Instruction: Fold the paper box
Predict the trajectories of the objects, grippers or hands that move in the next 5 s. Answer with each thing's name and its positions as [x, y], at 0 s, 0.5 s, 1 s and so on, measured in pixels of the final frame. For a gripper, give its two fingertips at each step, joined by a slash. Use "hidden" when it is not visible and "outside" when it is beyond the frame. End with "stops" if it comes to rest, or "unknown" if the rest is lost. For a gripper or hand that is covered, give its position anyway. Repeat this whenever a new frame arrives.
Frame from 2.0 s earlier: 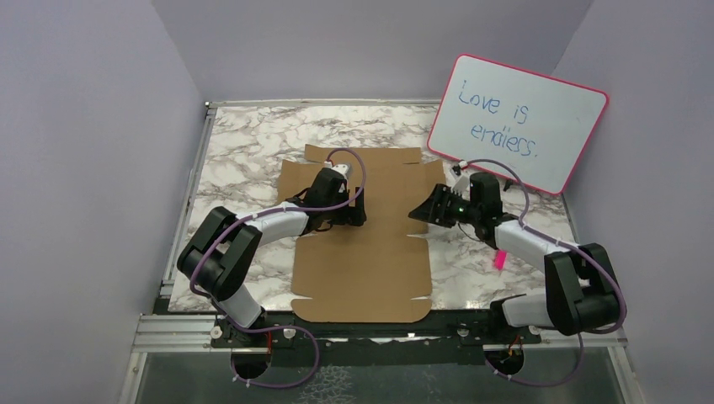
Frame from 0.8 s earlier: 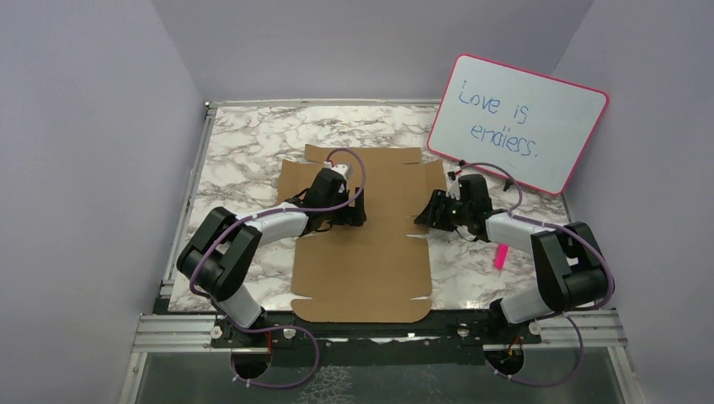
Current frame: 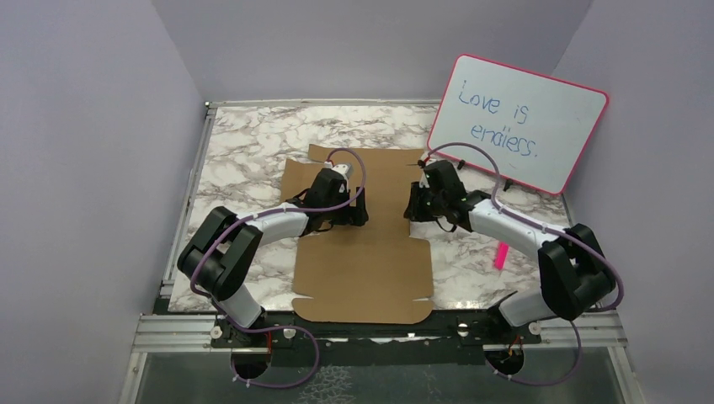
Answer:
robot's left gripper: [343, 216]/[368, 218] [342, 216]/[368, 218] [329, 188]/[357, 190] [289, 148]/[316, 144] [298, 154]/[314, 148] [311, 151]/[313, 151] [316, 153]/[316, 153] [326, 144]/[326, 144] [329, 144]/[329, 144] [331, 143]/[332, 143] [331, 139]/[343, 144]
robot's right gripper: [405, 215]/[409, 215] [402, 213]/[408, 212] [408, 189]/[421, 187] [387, 180]/[405, 177] [381, 180]/[402, 175] [374, 177]/[394, 172] [367, 160]/[385, 148] [375, 151]/[387, 131] [382, 152]/[388, 134] [383, 156]/[385, 150] [389, 153]/[389, 153]

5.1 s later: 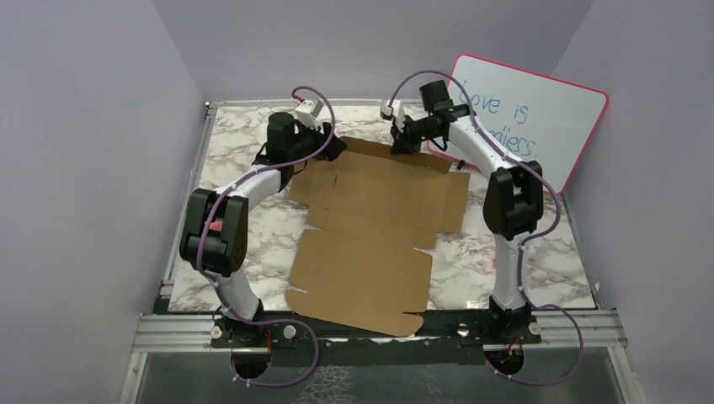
brown cardboard box: [369, 231] [371, 233] [371, 238] [371, 237] [373, 224] [372, 216] [366, 226] [365, 214] [365, 205] stops
robot's left gripper: [332, 139]/[345, 143] [316, 160]/[336, 157] [342, 200]/[360, 199] [353, 205]/[370, 204] [345, 200]/[363, 200] [333, 221]/[352, 220] [333, 225]/[351, 224] [330, 225]/[349, 224] [328, 226]/[348, 224] [333, 221]/[351, 219] [322, 211]/[342, 208]
robot's right gripper: [391, 152]/[391, 152] [394, 156]/[394, 156] [390, 161]/[390, 161] [389, 159]/[389, 159] [392, 146]/[392, 146] [385, 136]/[385, 136] [380, 163]/[380, 163] [377, 156]/[377, 156] [371, 142]/[371, 142] [376, 154]/[376, 154] [376, 153]/[376, 153]

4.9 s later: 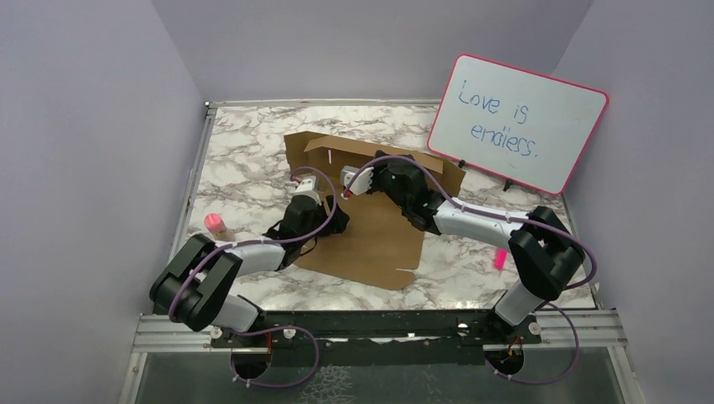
robot's left gripper: [327, 217]/[347, 215] [297, 198]/[315, 189] [301, 186]/[315, 177] [312, 171]/[322, 166] [333, 179]/[343, 177] [317, 173]/[329, 170] [299, 138]/[308, 135] [319, 153]/[324, 152] [307, 151]/[316, 149] [273, 136]/[293, 135] [271, 144]/[286, 149]

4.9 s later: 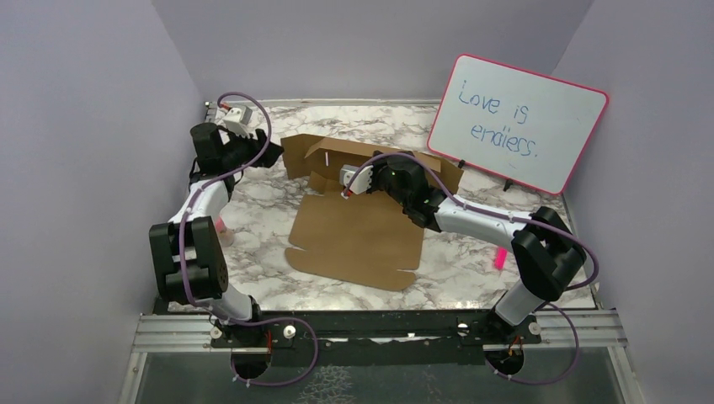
robot's left gripper: [266, 143]/[283, 147] [282, 140]/[285, 142] [290, 148]/[291, 148] [296, 153]/[297, 153] [307, 161]/[307, 161] [322, 167]/[323, 167] [325, 178]/[326, 178] [324, 196]/[327, 196] [309, 188]/[324, 188] [271, 178]/[292, 179] [289, 187]/[309, 192]
robot's right gripper: [373, 154]/[373, 154] [372, 155]/[372, 155] [372, 154]/[372, 154] [373, 154]/[373, 154] [374, 154]/[374, 154] [373, 155]/[373, 155] [370, 160]/[370, 160] [368, 170]/[368, 170] stops

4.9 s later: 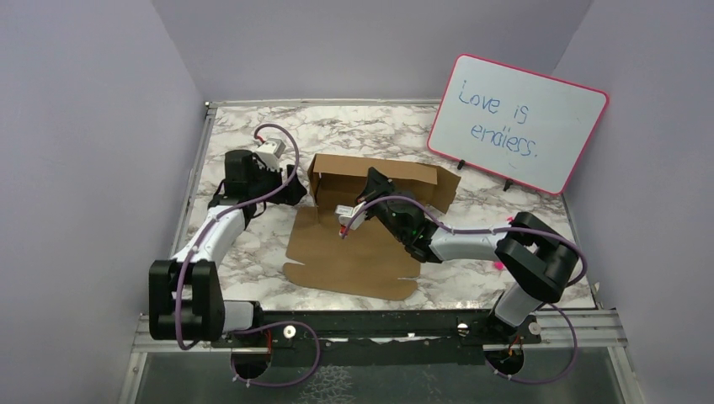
robot's left gripper: [285, 184]/[305, 189] [300, 180]/[316, 190] [313, 179]/[329, 191] [311, 176]/[328, 184] [308, 183]/[322, 186] [311, 180]/[319, 180] [311, 178]/[314, 178] [308, 178]/[311, 178] [299, 180]/[307, 177] [299, 180]/[307, 175] [290, 185]/[310, 179]
robot's right gripper: [368, 170]/[368, 170] [368, 172]/[368, 172] [367, 173]/[367, 173] [364, 175]/[364, 175] [361, 176]/[361, 176] stops

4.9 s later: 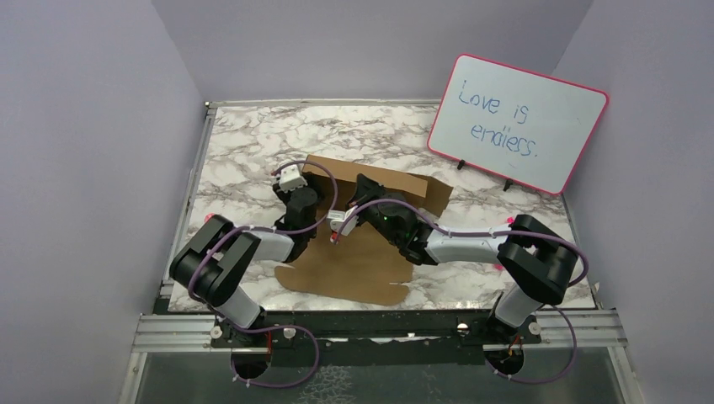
robot's left gripper: [293, 184]/[310, 177] [282, 197]/[308, 192] [282, 206]/[309, 203] [277, 200]/[304, 192] [271, 183]/[295, 173] [284, 167]/[306, 160] [298, 172]/[316, 166] [304, 173]/[316, 170] [302, 175]/[311, 172] [291, 181]/[302, 178] [281, 176]/[298, 169]
robot's right gripper: [356, 177]/[356, 177] [356, 178]/[356, 178] [356, 178]/[356, 178] [358, 189]/[358, 178] [359, 197]/[363, 171] [366, 182]/[390, 155] [393, 173]/[420, 169] [395, 180]/[414, 182] [387, 174]/[398, 176] [376, 162]/[384, 163] [372, 164]/[380, 164]

